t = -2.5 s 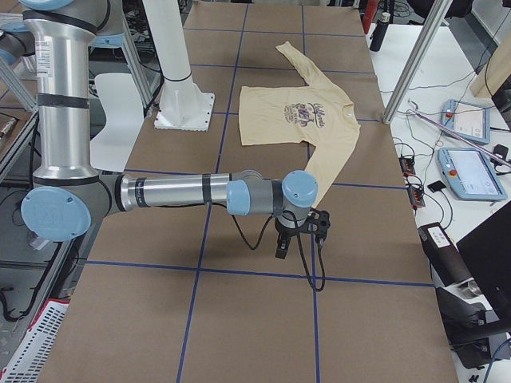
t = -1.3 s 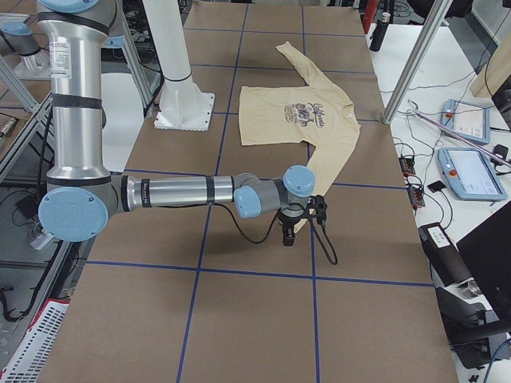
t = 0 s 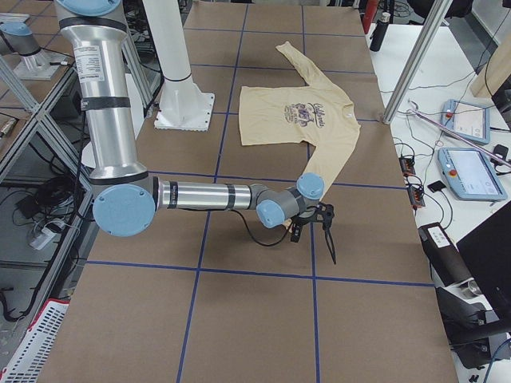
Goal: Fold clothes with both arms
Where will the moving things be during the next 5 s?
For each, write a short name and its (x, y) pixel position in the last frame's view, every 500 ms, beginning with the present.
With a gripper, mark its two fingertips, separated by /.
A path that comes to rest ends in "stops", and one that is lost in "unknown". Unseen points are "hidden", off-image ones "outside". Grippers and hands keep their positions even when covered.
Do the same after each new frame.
pale yellow long-sleeve shirt: (306, 120) (306, 120) (306, 120) (306, 120) (306, 120) (305, 119) (304, 117) (302, 114) (300, 111) stops
robot's right gripper: (297, 220)/(294, 239) (297, 219)/(293, 236) (296, 222)/(293, 235) (295, 229)/(295, 229) (306, 205)/(306, 205) (322, 149)/(322, 149) (323, 99)/(323, 99) (313, 77)/(313, 77) (308, 72)/(308, 72) (309, 70)/(309, 70) (308, 64)/(308, 68)

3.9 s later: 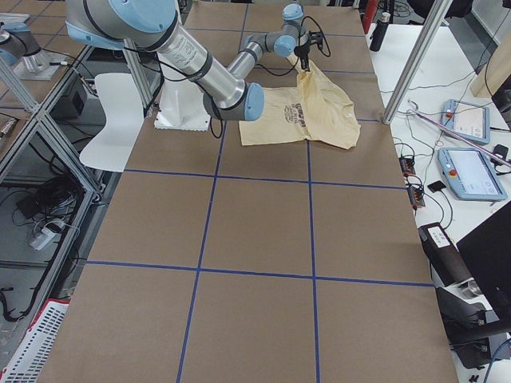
robot's left gripper: outside/(296, 1) outside/(296, 1) outside/(295, 3) (299, 14)/(293, 20) (294, 32)/(290, 38) (293, 40)/(289, 45) (290, 43)/(289, 45) (287, 44)/(287, 44) (288, 45)/(288, 45) (303, 49)/(303, 49) (316, 64)/(316, 64)
robot's right gripper: (308, 73)/(308, 73) (309, 71)/(309, 71) (308, 66)/(308, 68) (310, 49)/(308, 61) (315, 66)/(312, 81) (319, 89)/(315, 106) (320, 96)/(316, 113) (322, 100)/(318, 116) (330, 106)/(327, 123) (333, 143)/(332, 163) (325, 182)/(326, 203)

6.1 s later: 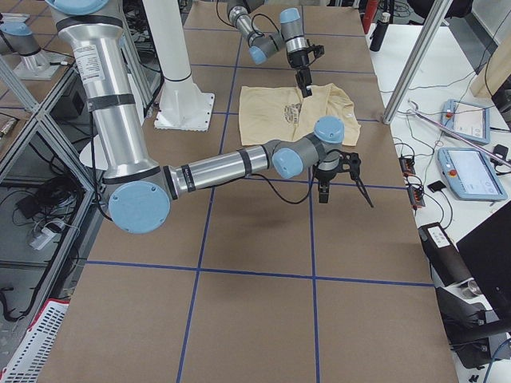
robot's left gripper: (306, 98)/(310, 97) (302, 79)/(305, 77) (303, 75)/(304, 74) (303, 75)/(304, 74) (303, 75)/(304, 74) (303, 75)/(304, 74) (303, 75)/(304, 74) (301, 75)/(303, 74) (298, 73)/(300, 72) (279, 75)/(284, 77) (254, 82)/(258, 86)
robot's right gripper: (322, 179)/(322, 200) (292, 133)/(283, 149) (254, 123)/(243, 136) (246, 130)/(235, 141) (246, 136)/(235, 147) (247, 138)/(237, 149) (247, 140)/(238, 150) (247, 140)/(239, 149) (246, 144)/(246, 144) (247, 141)/(246, 141) (240, 142)/(240, 142)

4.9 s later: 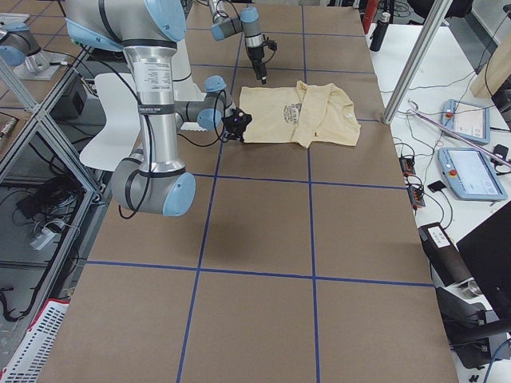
pale yellow long-sleeve shirt: (299, 115) (297, 115) (296, 116) (295, 117) (295, 117) (295, 117) (295, 117) (287, 118) (290, 118) (298, 119) (304, 119)
robot's left gripper: (258, 81)/(263, 86) (245, 83)/(249, 88) (241, 86)/(244, 90) (240, 87)/(243, 91) (239, 88)/(242, 92) (239, 89)/(241, 92) (240, 90)/(240, 90) (236, 81)/(236, 81) (231, 78)/(231, 78) (267, 75)/(267, 75) (303, 71)/(303, 71)
robot's right gripper: (242, 142)/(242, 142) (237, 142)/(236, 142) (235, 143)/(235, 143) (235, 142)/(235, 142) (235, 142)/(235, 143) (235, 142)/(235, 143) (236, 143)/(235, 143) (228, 140)/(228, 140) (223, 136)/(223, 137) (265, 134)/(264, 134) (316, 136)/(315, 136)

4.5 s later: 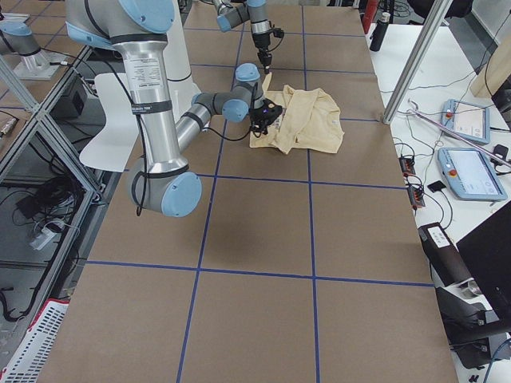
pale yellow long-sleeve shirt: (298, 119) (304, 119) (309, 120) stops
robot's left gripper: (264, 74)/(264, 74) (301, 71)/(301, 71) (319, 78)/(319, 78) (326, 83)/(327, 83) (328, 83)/(330, 84) (332, 76)/(334, 77) (330, 73)/(332, 74) stops
robot's right gripper: (260, 134)/(260, 134) (313, 136)/(313, 136) (333, 139)/(333, 139) (335, 144)/(335, 144) (337, 139)/(335, 144) (336, 126)/(326, 138) (309, 127)/(296, 139) (294, 136)/(282, 147) (286, 140)/(275, 150) (282, 145)/(276, 150) (279, 145)/(279, 145)

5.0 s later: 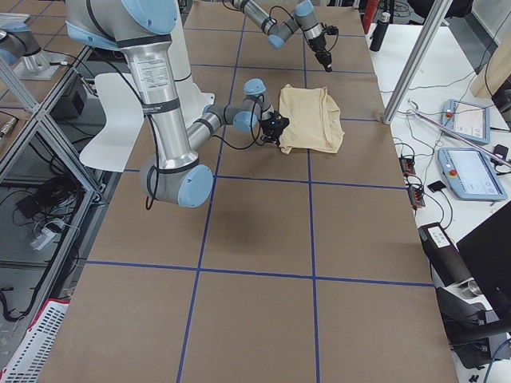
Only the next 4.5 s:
pale yellow long-sleeve shirt: (311, 120) (311, 120) (311, 120) (311, 120) (311, 120) (311, 120) (300, 124) (284, 130) (267, 134) (265, 134)
robot's left gripper: (329, 72)/(331, 72) (329, 72)/(331, 72) (329, 71)/(331, 72) (329, 71)/(331, 72) (329, 71)/(331, 71) (329, 71)/(332, 71) (329, 71)/(331, 72) (325, 71)/(327, 72) (307, 72)/(309, 72) (291, 75)/(294, 74)
robot's right gripper: (279, 145)/(279, 145) (279, 143)/(278, 143) (286, 144)/(280, 149) (287, 143)/(277, 152) (286, 144)/(278, 151) (282, 147)/(282, 147) (271, 143)/(270, 143) (234, 141)/(233, 141) (212, 137)/(211, 138) (227, 120)/(214, 129)

